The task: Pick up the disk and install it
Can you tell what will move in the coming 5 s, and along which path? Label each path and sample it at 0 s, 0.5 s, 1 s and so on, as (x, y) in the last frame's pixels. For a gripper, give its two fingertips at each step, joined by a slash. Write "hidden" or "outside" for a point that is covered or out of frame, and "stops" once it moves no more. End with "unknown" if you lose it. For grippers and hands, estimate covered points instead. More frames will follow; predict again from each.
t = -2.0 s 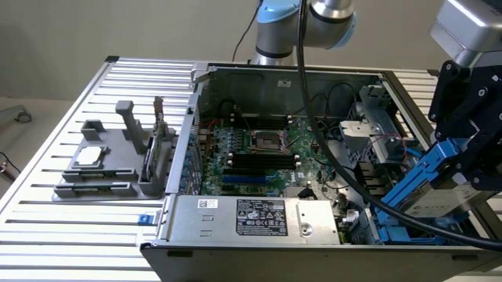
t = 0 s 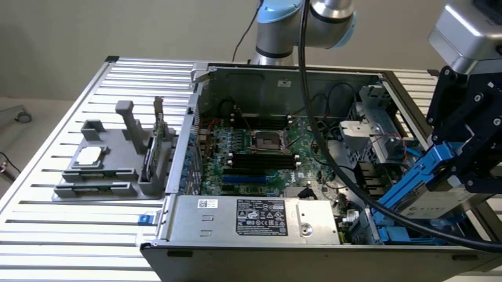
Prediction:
hard disk in blue caddy: (425, 189) (425, 189) (423, 191) (420, 193) (418, 195) (407, 209) (398, 222) stops
gripper: (422, 174)/(431, 192) (423, 174)/(431, 192) (421, 175)/(430, 193) (419, 177)/(427, 195) (417, 180)/(425, 198) (414, 177)/(425, 203) (411, 177)/(424, 206) (411, 178)/(423, 207) (415, 186)/(421, 202) (422, 197)/(422, 197) (421, 200)/(421, 201)

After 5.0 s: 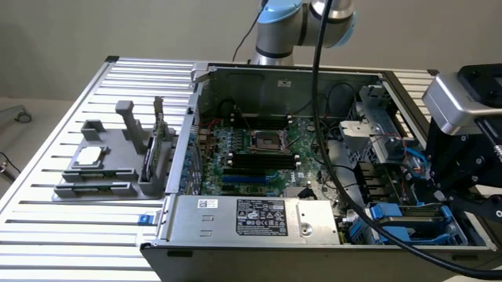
gripper: (421, 200)/(421, 201) (420, 204)/(420, 204) (418, 207)/(418, 208) (416, 210)/(416, 211) (414, 213)/(414, 214) (411, 216)/(412, 217) (409, 219)/(409, 219) (409, 220)/(409, 220) (413, 216)/(413, 216) (422, 208)/(422, 209) (428, 203)/(428, 203)

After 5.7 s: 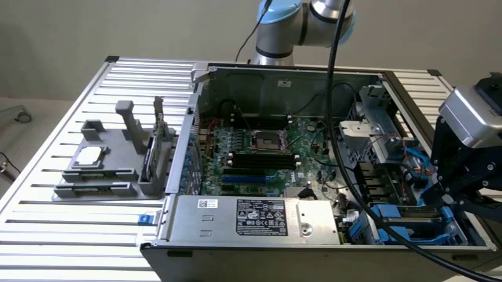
gripper: (428, 203)/(428, 203) (428, 203)/(428, 203) (428, 203)/(428, 203) (422, 196)/(430, 211) (423, 194)/(432, 214) (425, 194)/(432, 214) (427, 194)/(432, 214) (429, 195)/(433, 214) (432, 195)/(433, 214) (434, 196)/(433, 215) (436, 197)/(433, 215)

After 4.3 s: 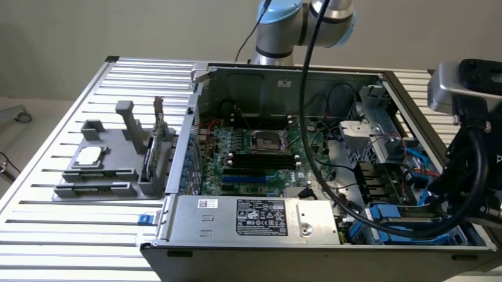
gripper: (433, 196)/(433, 215) (435, 197)/(433, 215) (437, 198)/(433, 215) (439, 199)/(433, 215) (442, 201)/(433, 216) (444, 202)/(434, 216) (446, 204)/(434, 216) (447, 206)/(434, 217) (449, 208)/(434, 217) (451, 209)/(434, 217) (452, 211)/(434, 217)

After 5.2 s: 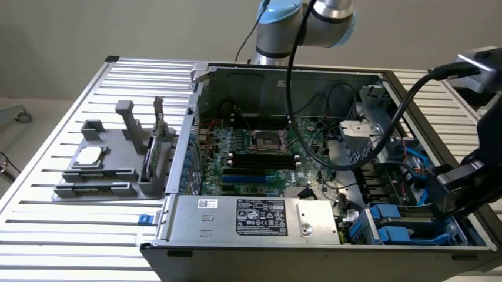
gripper: (453, 212)/(434, 218) (454, 214)/(434, 218) (455, 217)/(434, 218) (456, 219)/(433, 219) (457, 221)/(433, 219) (457, 223)/(433, 219) (455, 225)/(431, 220) (450, 226)/(426, 221) stops

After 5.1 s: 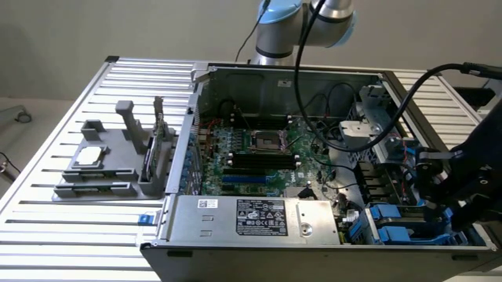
gripper: (449, 227)/(425, 219) (446, 226)/(423, 217) (442, 221)/(420, 211) (439, 216)/(417, 205) (437, 214)/(416, 202) (436, 212)/(416, 200) (435, 211)/(416, 197) (435, 210)/(416, 196) stops

